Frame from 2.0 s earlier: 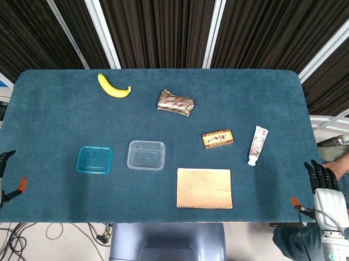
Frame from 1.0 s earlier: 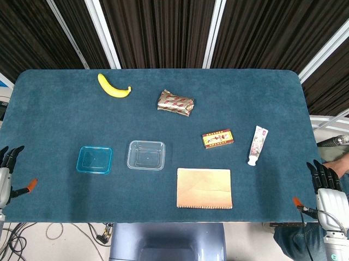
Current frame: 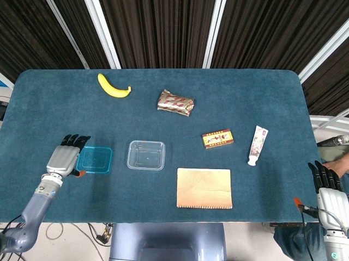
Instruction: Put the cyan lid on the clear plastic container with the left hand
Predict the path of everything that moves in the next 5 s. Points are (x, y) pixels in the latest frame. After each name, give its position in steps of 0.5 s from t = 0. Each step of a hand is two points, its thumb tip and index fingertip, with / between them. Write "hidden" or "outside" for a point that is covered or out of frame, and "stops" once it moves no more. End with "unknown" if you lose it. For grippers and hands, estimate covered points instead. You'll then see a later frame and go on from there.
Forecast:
cyan plastic lid: (95, 160) (95, 160) (95, 160) (95, 160) (95, 160) (95, 160) (95, 160) (95, 157) (101, 147) (125, 145) (143, 151)
left robot hand: (85, 172)/(91, 136) (91, 173)/(98, 139) (93, 174)/(101, 141) (93, 175)/(102, 143) (94, 175)/(104, 144) (94, 175)/(105, 143) (95, 174)/(105, 143) (95, 172)/(104, 139) (100, 164)/(110, 129) (123, 162)/(134, 126) (139, 167)/(153, 132)

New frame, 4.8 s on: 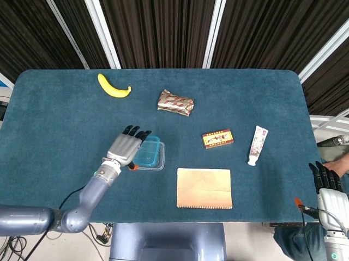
cyan plastic lid: (141, 150) (145, 153) stops
left robot hand: (138, 166)/(151, 131) (141, 169)/(155, 134) (144, 170)/(157, 136) (145, 171)/(158, 137) (145, 171)/(158, 138) (145, 171)/(158, 137) (146, 170)/(159, 136) (146, 171)/(158, 137) (145, 171)/(157, 137) stops

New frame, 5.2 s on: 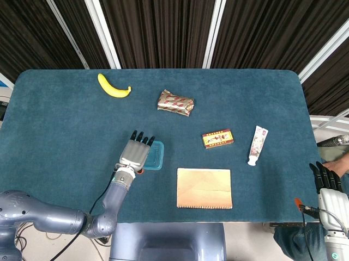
left robot hand: (143, 171)/(154, 136) (142, 171)/(154, 137) (143, 172)/(155, 138) (146, 166)/(158, 138) (149, 151)/(154, 138) (150, 147)/(154, 137) (154, 148)/(159, 137) (157, 150)/(163, 139) (157, 150)/(163, 139) (158, 150)/(163, 140) (155, 153)/(161, 142)

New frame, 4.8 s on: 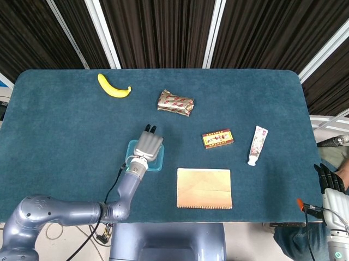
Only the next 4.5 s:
left robot hand: (156, 152)/(162, 141) (153, 154)/(159, 144) (154, 160)/(161, 150) (154, 165)/(162, 156) (155, 166)/(163, 158) (156, 167)/(164, 159) (156, 166)/(163, 159) (144, 158)/(151, 146) (121, 154)/(125, 136) (74, 171)/(72, 145)

